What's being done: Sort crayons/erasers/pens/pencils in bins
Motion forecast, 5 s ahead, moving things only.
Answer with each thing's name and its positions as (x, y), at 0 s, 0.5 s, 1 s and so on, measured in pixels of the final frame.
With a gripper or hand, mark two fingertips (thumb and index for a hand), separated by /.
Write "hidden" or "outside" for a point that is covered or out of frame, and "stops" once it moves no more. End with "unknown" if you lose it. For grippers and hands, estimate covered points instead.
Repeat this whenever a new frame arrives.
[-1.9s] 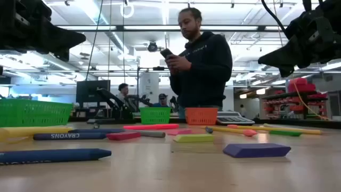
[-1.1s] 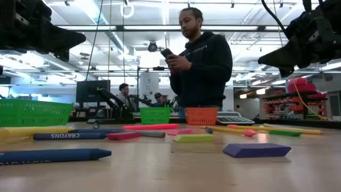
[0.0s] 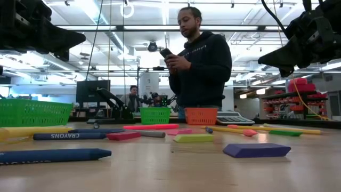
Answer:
hand on the left: (171, 55)/(165, 60) (171, 55)/(165, 60) (171, 55)/(165, 60) (172, 56)/(166, 60) (173, 56)/(167, 60) (174, 55)/(168, 60) (175, 54)/(169, 60) (175, 54)/(169, 60) (175, 54)/(168, 60) (177, 55)/(170, 61) (179, 56)/(173, 63)
hand on the right: (173, 55)/(166, 57) (173, 55)/(166, 57) (174, 55)/(166, 58) (175, 55)/(167, 58) (176, 55)/(167, 57) (178, 53)/(168, 57) (181, 51)/(169, 57) (182, 50)/(169, 57) (181, 50)/(169, 57) (183, 51)/(172, 58) (185, 52)/(174, 60)
robot's left gripper: (85, 39)/(84, 38) (85, 39)/(84, 38) (85, 39)/(84, 38) (85, 39)/(84, 38) (85, 39)/(84, 38) (85, 39)/(84, 38) (85, 39)/(84, 38) (85, 24)/(83, 22) (91, 36)/(91, 33) (108, 56)/(109, 54) (127, 46)/(129, 44)
robot's right gripper: (259, 61)/(259, 62) (259, 61)/(259, 62) (259, 61)/(259, 62) (259, 61)/(259, 62) (259, 61)/(259, 62) (259, 61)/(259, 62) (259, 61)/(259, 62) (259, 61)/(259, 62) (257, 62)/(257, 62) (249, 72)/(250, 75) (222, 90)/(226, 92)

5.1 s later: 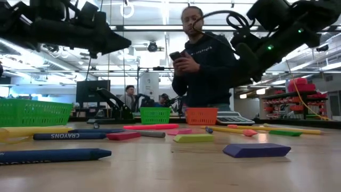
hand on the left: (179, 57)/(173, 63) (220, 55)/(224, 59) outside outside outside outside outside outside outside outside outside
hand on the right: (185, 52)/(175, 60) (226, 55)/(234, 57) (291, 63)/(296, 65) (306, 60)/(314, 66) outside outside outside outside outside outside outside
robot's left gripper: (130, 45)/(132, 43) (132, 42)/(134, 39) (131, 35)/(133, 32) (132, 41)/(134, 39) (132, 41)/(134, 39) (133, 40)/(134, 37) (133, 40)/(134, 37) (133, 42)/(135, 39) (134, 51)/(135, 48) (134, 54)/(135, 51) (134, 54)/(135, 51)
robot's right gripper: (218, 87)/(222, 89) (221, 91)/(227, 94) (225, 99)/(231, 102) (228, 109)/(235, 110) (229, 103)/(236, 103) (229, 103)/(236, 103) (228, 103)/(236, 104) (229, 106)/(236, 106) (232, 109)/(239, 109) stops

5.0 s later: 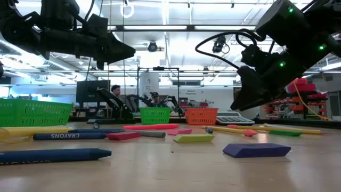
yellow pencil with pink cap: (274, 129) (274, 129) (274, 129) (274, 129) (274, 129) (274, 129) (274, 129) (274, 129) (274, 129) (258, 116) (237, 101)
robot's left gripper: (134, 54)/(135, 51) (134, 56)/(135, 53) (133, 58)/(135, 55) (133, 61)/(135, 58) (134, 61)/(135, 58) (134, 61)/(135, 58) (134, 61)/(135, 58) (132, 68)/(133, 66) stops
robot's right gripper: (232, 109)/(240, 110) (232, 108)/(239, 109) (230, 106)/(238, 107) (230, 106)/(238, 107) (233, 104)/(241, 104) (233, 112)/(242, 112) (233, 115)/(242, 115) (234, 116)/(242, 115) (238, 132)/(247, 130) (243, 133)/(244, 133) (222, 88)/(223, 88)

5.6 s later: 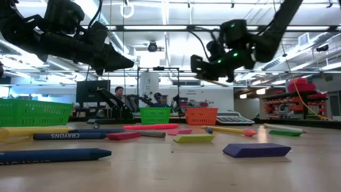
yellow pencil with pink cap: (212, 82) (189, 92) (192, 95) (195, 98) (197, 103) (198, 109) (198, 113) stops
grey pencil with yellow cap: (286, 128) (286, 128) (286, 128) (286, 128) (286, 128) (286, 128) (286, 128) (286, 128) (286, 128) (288, 128) (294, 128)
robot's left gripper: (133, 65)/(134, 64) (133, 66)/(133, 65) (132, 71)/(132, 70) (130, 74)/(131, 73) (131, 72)/(131, 72) (132, 69)/(132, 68) (132, 69)/(132, 68) (131, 70)/(132, 69) (131, 70)/(132, 69) (132, 66)/(132, 66) (133, 61)/(133, 61)
robot's right gripper: (196, 77)/(197, 78) (171, 87)/(173, 87) (177, 89)/(178, 89) (184, 96)/(185, 97) (186, 103)/(187, 103) (187, 104)/(190, 105) (184, 97)/(188, 98) (215, 85)/(219, 85) (247, 97)/(252, 98) (261, 110)/(267, 111) (258, 122)/(263, 122)

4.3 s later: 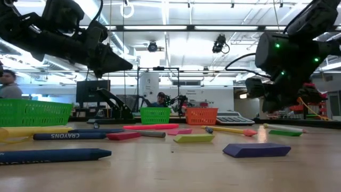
grey pencil with yellow cap: (286, 128) (291, 128) (297, 127) (303, 127) (304, 127) (304, 127) (304, 127) (304, 127) (287, 118) (260, 103) (232, 89)
robot's left gripper: (132, 66)/(132, 66) (132, 65)/(132, 64) (133, 62)/(133, 62) (133, 64)/(133, 63) (132, 65)/(133, 64) (132, 66)/(133, 65) (132, 68)/(132, 68) (135, 53)/(135, 53) (135, 43)/(136, 43) stops
robot's right gripper: (264, 111)/(269, 112) (262, 118)/(267, 119) (260, 128)/(265, 128) (244, 119)/(250, 120) (250, 94)/(253, 94) (272, 115)/(275, 114) (281, 123)/(284, 122) (284, 129)/(288, 128) (278, 128)/(279, 129) (244, 89)/(245, 89) (216, 81)/(218, 82)

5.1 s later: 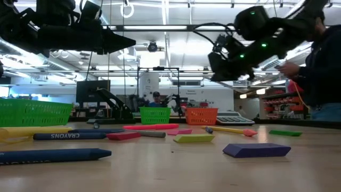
grey pencil with yellow cap: (226, 86) (207, 94) (192, 101) (195, 107) hidden hidden hidden hidden hidden hidden hidden
hand on the left: (284, 63)/(277, 68) (291, 64)/(284, 69) (297, 65)/(289, 70) stops
hand on the right: (286, 62)/(278, 68) (293, 64)/(284, 69) (299, 65)/(289, 69) stops
robot's left gripper: (135, 42)/(136, 42) (135, 43)/(136, 43) (135, 44)/(136, 44) (135, 44)/(136, 44) (135, 44)/(136, 44) (135, 44)/(136, 43) (136, 41)/(136, 41) (135, 41)/(135, 40) (131, 57)/(131, 56) (129, 64)/(129, 63) (124, 70)/(123, 70)
robot's right gripper: (211, 80)/(212, 81) (185, 84)/(186, 84) (180, 95)/(181, 95) (185, 104)/(186, 104) (185, 98)/(188, 98) (196, 88)/(198, 88) (206, 83)/(210, 84) (209, 86)/(214, 88) (195, 85)/(199, 88) (189, 78)/(195, 83) (181, 79)/(191, 90)

